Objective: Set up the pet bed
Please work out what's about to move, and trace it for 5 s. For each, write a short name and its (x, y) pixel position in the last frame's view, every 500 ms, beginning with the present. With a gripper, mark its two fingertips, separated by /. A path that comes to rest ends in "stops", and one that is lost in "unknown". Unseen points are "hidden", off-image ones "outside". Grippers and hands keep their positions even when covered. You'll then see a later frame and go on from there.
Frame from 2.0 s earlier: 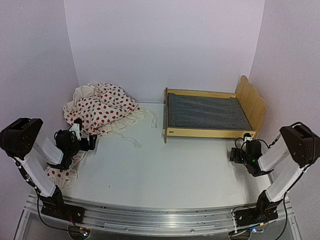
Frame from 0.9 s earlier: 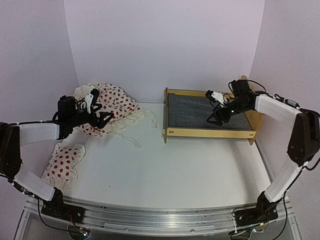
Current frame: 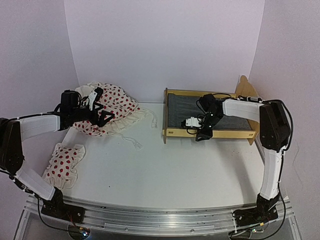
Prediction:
wooden pet bed frame: (213, 114) (206, 126) stops
large red-spotted ruffled cushion: (104, 109) (104, 109) (104, 108) (108, 94) (115, 86) (124, 84) (156, 75) (174, 93) (181, 119) (182, 125) (184, 125)
robot's left gripper: (103, 107)/(114, 115) (100, 110)/(110, 120) (100, 114)/(104, 119) (101, 81)/(102, 81) (104, 51)/(104, 52) (119, 54)/(119, 54) (137, 48)/(137, 49) (165, 66)/(165, 66) (157, 97)/(157, 109) (128, 109)/(132, 115) (130, 119)/(140, 114)
robot's right gripper: (196, 141)/(196, 133) (176, 156)/(175, 150) (163, 153)/(164, 142) (163, 108)/(175, 101) (146, 92)/(159, 91) (157, 97)/(164, 96) (188, 63)/(188, 63) (216, 84)/(216, 83) (222, 130)/(234, 126) (222, 107)/(238, 106) (208, 110)/(222, 111)

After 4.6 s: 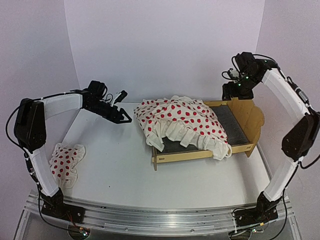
large red-spotted ruffled cushion: (182, 125) (184, 125) (188, 124) (201, 115) (197, 121) stops
robot's left gripper: (124, 118)/(132, 121) (134, 122)/(143, 116) (149, 108)/(149, 108) (158, 100)/(158, 100) (148, 101)/(155, 106) (154, 123)/(157, 134) (156, 133)/(156, 133) (157, 129)/(157, 129) (163, 115)/(163, 115) (166, 103)/(166, 104) (167, 103)/(167, 103)
robot's right gripper: (223, 99)/(238, 99) (205, 118)/(215, 119) (217, 116)/(217, 116) (235, 97)/(235, 97) (224, 102)/(236, 100) (174, 139)/(184, 134) (159, 140)/(168, 137) (159, 131)/(159, 131) (167, 118)/(170, 118) (175, 131)/(182, 129) (159, 132)/(165, 131)

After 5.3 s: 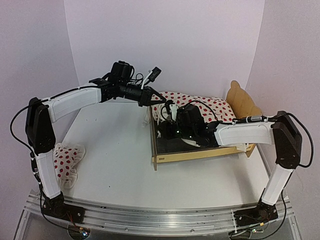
robot's left gripper: (166, 101)/(166, 101) (167, 98)/(167, 98) (167, 100)/(167, 100) (166, 100)/(167, 100) (164, 111)/(164, 112) (162, 119)/(163, 119) (163, 119)/(163, 119) (163, 126)/(163, 126) (168, 133)/(168, 133) stops
robot's right gripper: (158, 127)/(162, 127) (157, 123)/(162, 123) (158, 119)/(160, 119) (163, 132)/(164, 132) (168, 141)/(168, 141) (172, 145)/(172, 145) (175, 150)/(175, 150) (174, 150)/(180, 150) (182, 150)/(190, 147) (175, 168)/(183, 164) (176, 164)/(184, 161)

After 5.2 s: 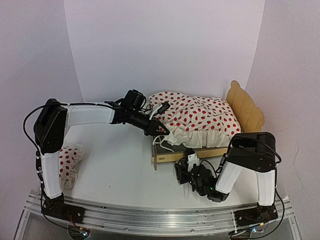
robot's left gripper: (169, 133)/(169, 134) (169, 133)/(169, 133) (169, 131)/(171, 135) (160, 127)/(161, 134) (159, 142)/(156, 152) (162, 136)/(161, 144) (157, 127)/(160, 134) (161, 131)/(164, 135) (160, 140)/(163, 146) (158, 141)/(160, 148) (158, 143)/(158, 144)
robot's right gripper: (176, 164)/(184, 162) (180, 160)/(181, 160) (189, 167)/(189, 167) (191, 189)/(191, 189) (178, 178)/(178, 178) (176, 168)/(176, 168) (175, 167)/(175, 167) (174, 168)/(174, 168) (177, 171)/(177, 171) stops

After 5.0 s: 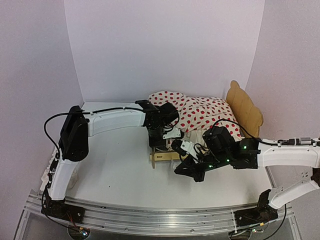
robot's left gripper: (158, 143)/(158, 144) (159, 135)/(159, 135) (159, 161)/(159, 161) (156, 181)/(150, 196) (157, 172)/(153, 189) (169, 169)/(166, 185) (171, 169)/(171, 170) (157, 156)/(157, 156) (152, 154)/(152, 154) stops
robot's right gripper: (175, 172)/(175, 172) (174, 173)/(174, 173) (175, 177)/(175, 177) (179, 180)/(179, 180) (167, 188)/(167, 188) (166, 185)/(166, 185) (168, 180)/(168, 180) (155, 186)/(157, 177) (151, 181)/(152, 172) (152, 177)/(152, 171) (157, 181)/(157, 181)

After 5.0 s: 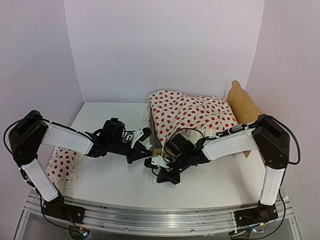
robot's left gripper: (151, 154)/(151, 154) (155, 170)/(155, 174) (153, 170)/(154, 178) (159, 154)/(165, 157) (162, 156)/(162, 156) (160, 154)/(160, 154) (155, 158)/(159, 164) (137, 162)/(134, 179) (145, 152)/(142, 167) (148, 155)/(147, 161) (147, 160)/(147, 160)
robot's right gripper: (158, 181)/(158, 181) (163, 176)/(163, 176) (168, 169)/(168, 169) (168, 162)/(168, 162) (170, 162)/(170, 162) (161, 153)/(161, 153) (152, 155)/(152, 155) (149, 160)/(149, 160) stops

